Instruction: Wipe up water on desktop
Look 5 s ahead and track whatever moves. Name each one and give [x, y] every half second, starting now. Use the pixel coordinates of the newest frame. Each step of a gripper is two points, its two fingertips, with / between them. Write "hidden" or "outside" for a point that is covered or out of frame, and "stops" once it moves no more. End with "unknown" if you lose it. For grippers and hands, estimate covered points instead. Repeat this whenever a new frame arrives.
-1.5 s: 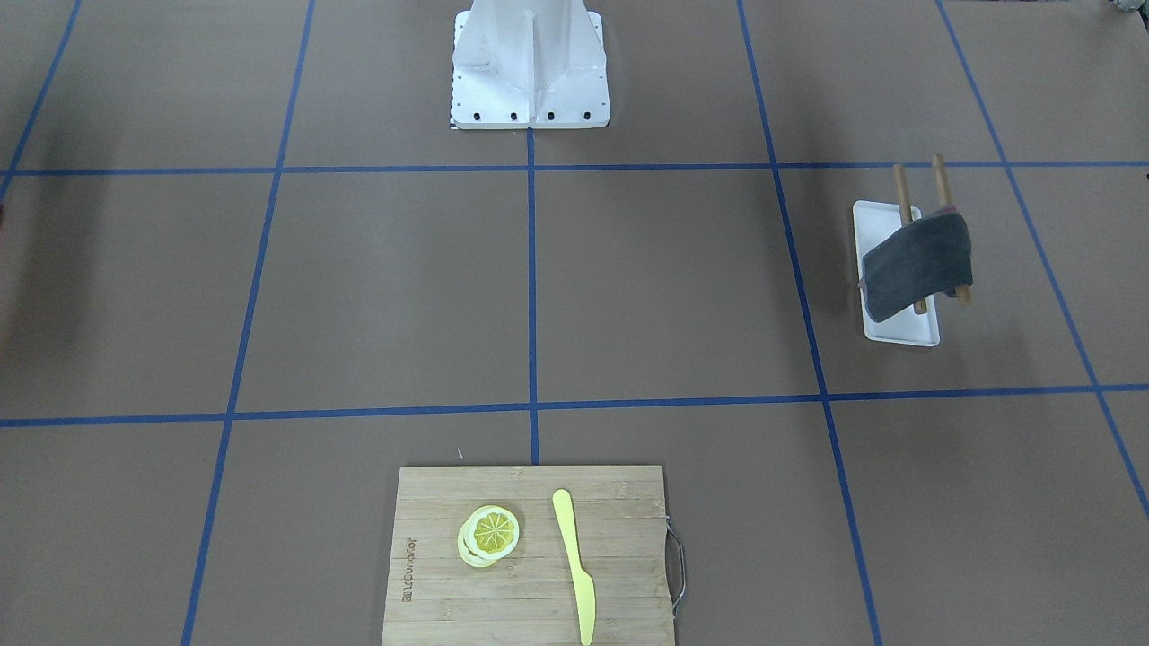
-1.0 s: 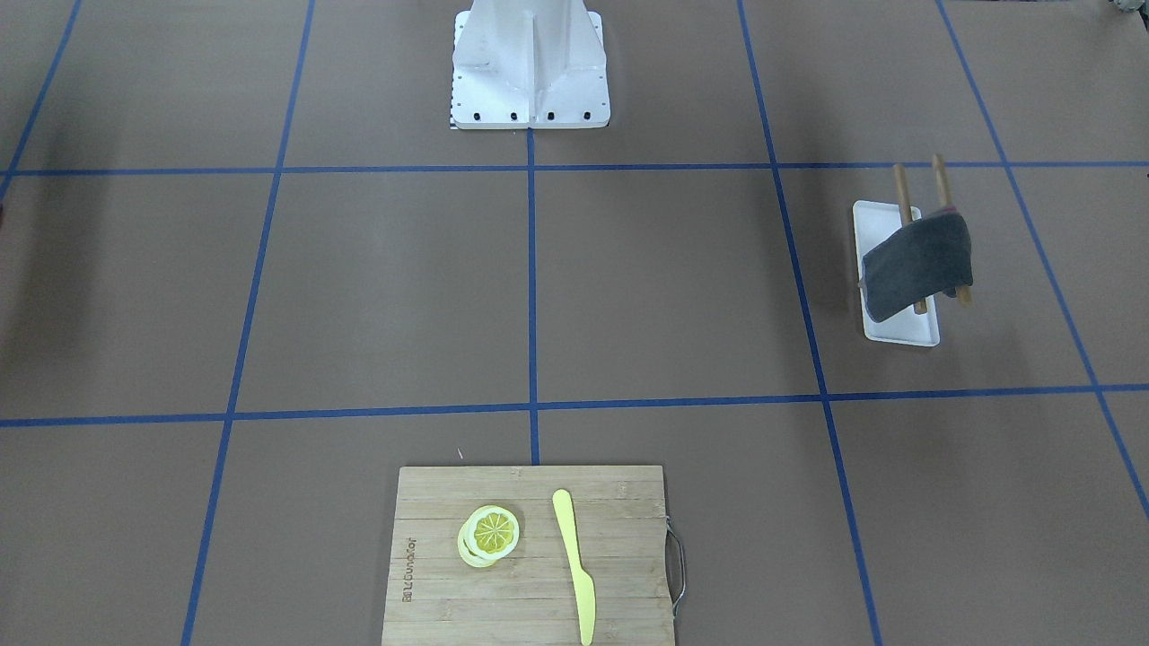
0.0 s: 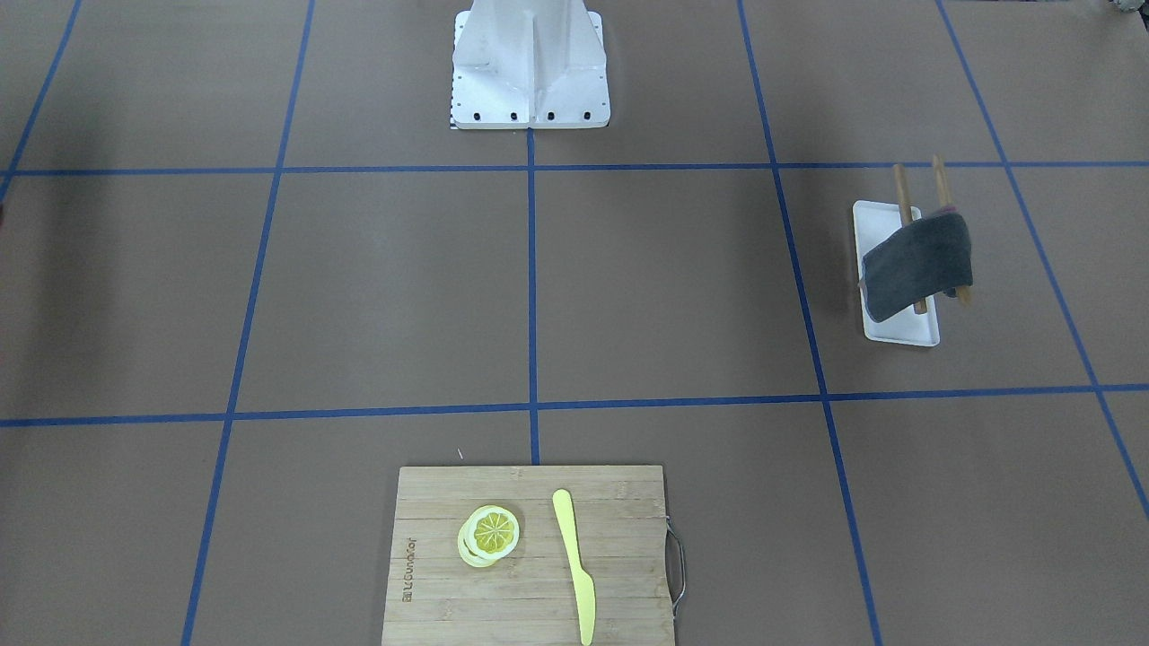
robot's left gripper: outside outside outside outside/[1109, 230] [1065, 249]/[1007, 233] [1019, 250]/[965, 232] [986, 252]/[962, 244] [979, 253]/[960, 246] [976, 258]/[955, 251] [970, 264]/[953, 258] [963, 261]/[961, 260]

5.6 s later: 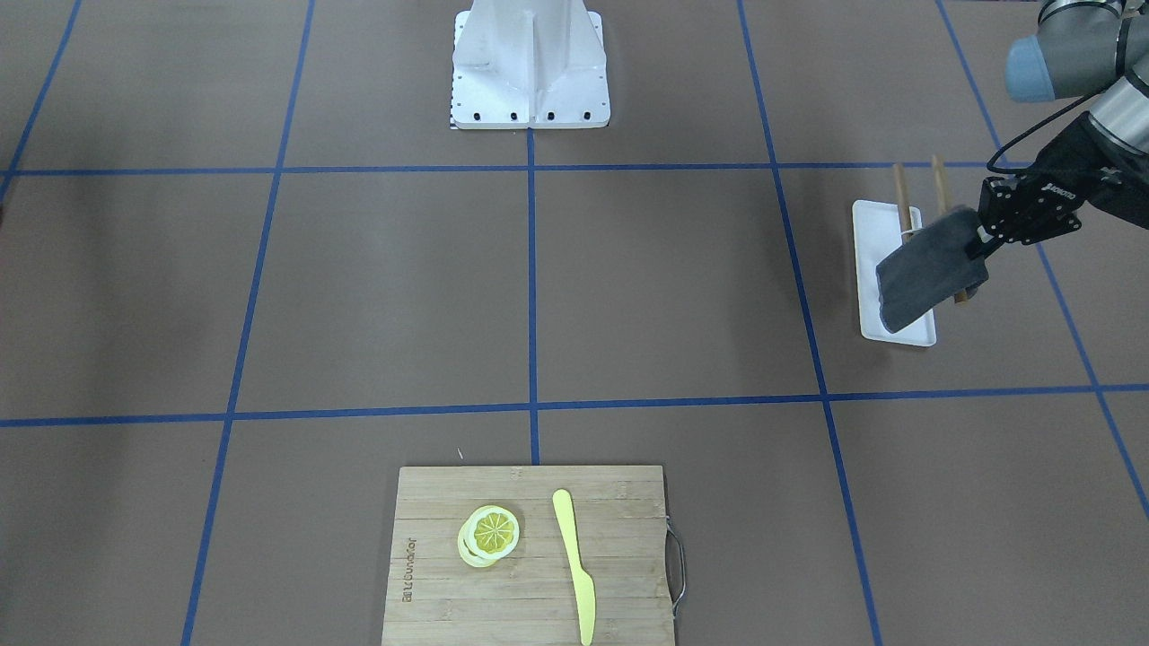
dark gray cloth: [930, 267] [917, 287] [806, 282] [682, 257] [595, 214] [538, 170] [512, 148] [497, 140] stops
robot's left gripper: [976, 257]/[974, 256] [955, 265]/[953, 264] [844, 259]/[842, 257] [696, 223]/[694, 221] [593, 166]/[591, 163] [554, 128]/[553, 126] [532, 106]/[531, 103] [518, 99]/[517, 97] stops
robot's right gripper: outside outside [100, 229]/[8, 275] [255, 206]/[192, 267] [352, 174]/[319, 238] [407, 166]/[385, 225] [442, 169]/[424, 221] [462, 167]/[447, 214] [462, 180]/[452, 211] [451, 198]/[451, 199] [446, 199]/[446, 200]

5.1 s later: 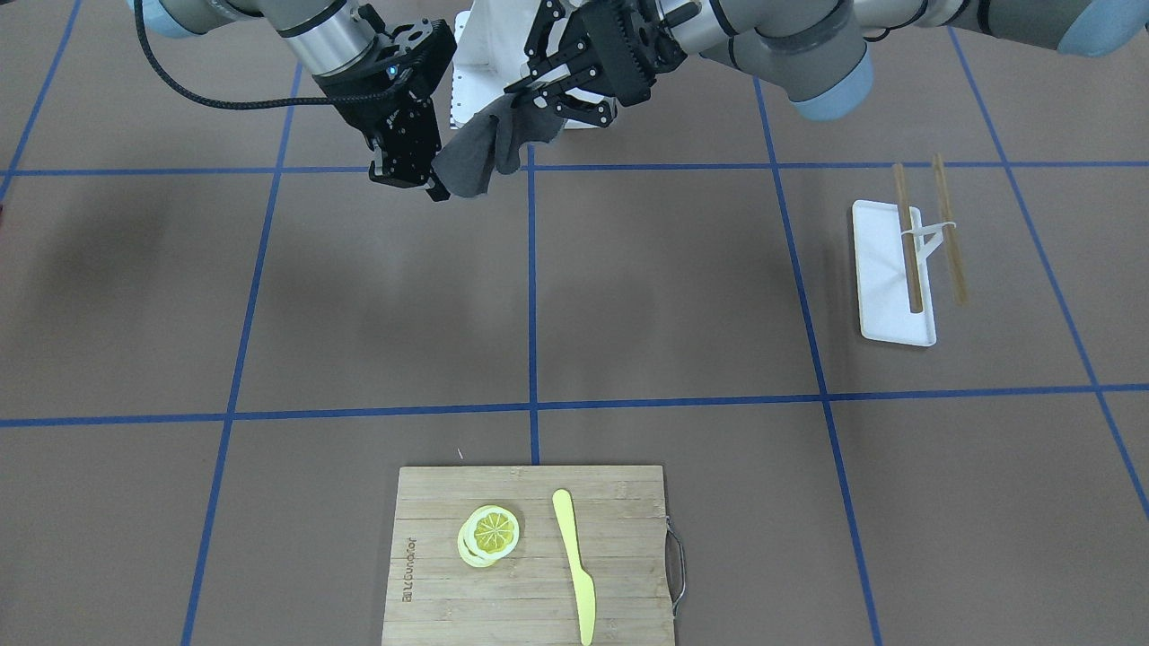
dark gray cloth: [490, 142] [456, 215] [397, 261] [323, 288] [255, 314] [260, 314] [271, 294] [283, 265] [298, 241] [320, 241] [343, 242]
robot's left gripper: [516, 106]/[509, 93] [570, 157]/[526, 82] [701, 241]/[641, 173] [873, 319]/[794, 268] [1109, 335]/[1013, 303] outside outside outside stops
robot's right gripper: [446, 199]/[445, 200] [423, 214]/[422, 215] [374, 241]/[373, 243] [282, 278]/[280, 279] [230, 288]/[228, 289] [226, 288]/[224, 288] [234, 285]/[232, 286] [264, 251]/[262, 252] [231, 192]/[229, 192] [233, 179]/[231, 179] [362, 190]/[360, 191]

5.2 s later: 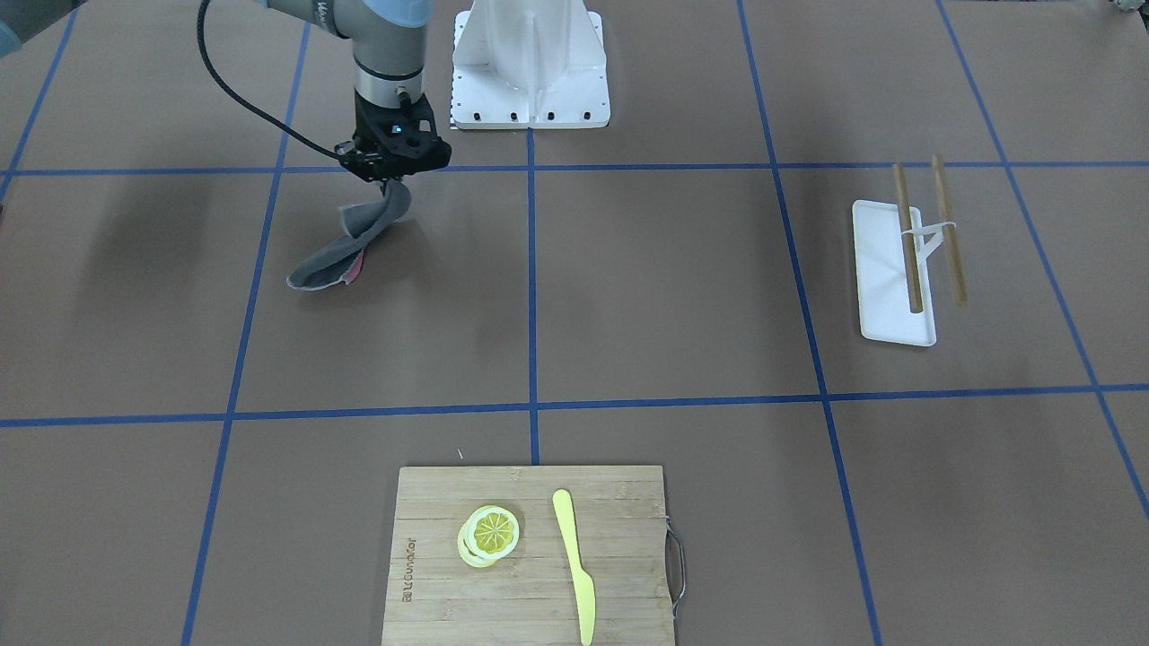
dark gray cloth: [352, 242] [461, 229] [508, 217] [412, 205] [272, 197] [304, 206] [431, 196] [517, 181] [428, 180] [339, 180] [282, 181]
robot's right gripper: [427, 202]/[426, 202] [566, 187]/[564, 187] [503, 195]/[502, 195] [339, 172]/[338, 172] [174, 155]/[173, 155] [292, 173]/[290, 173] [474, 156]/[473, 156] [572, 148]/[570, 148] [475, 162]/[473, 163] [316, 149]/[314, 149] [224, 150]/[223, 150]

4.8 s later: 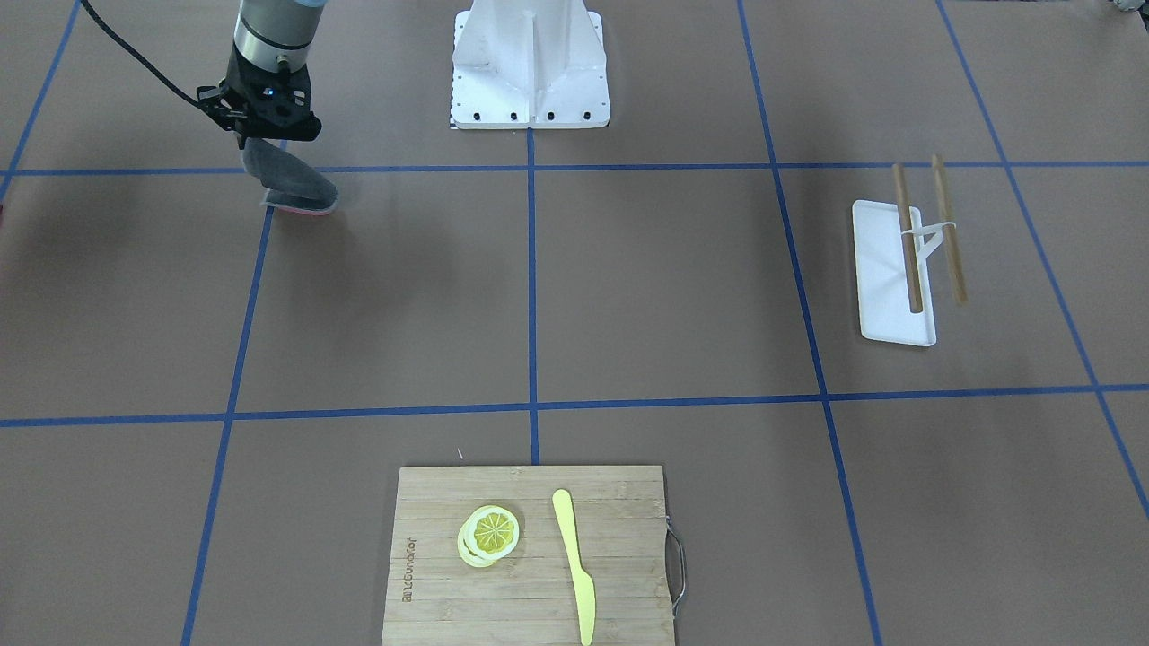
dark gray cloth: [291, 179] [272, 183] [171, 214] [60, 248] hidden hidden hidden hidden hidden hidden hidden
robot's right gripper: [251, 148]/[249, 148] [229, 154]/[227, 154] [244, 166]/[242, 166] outside outside outside outside outside outside outside outside

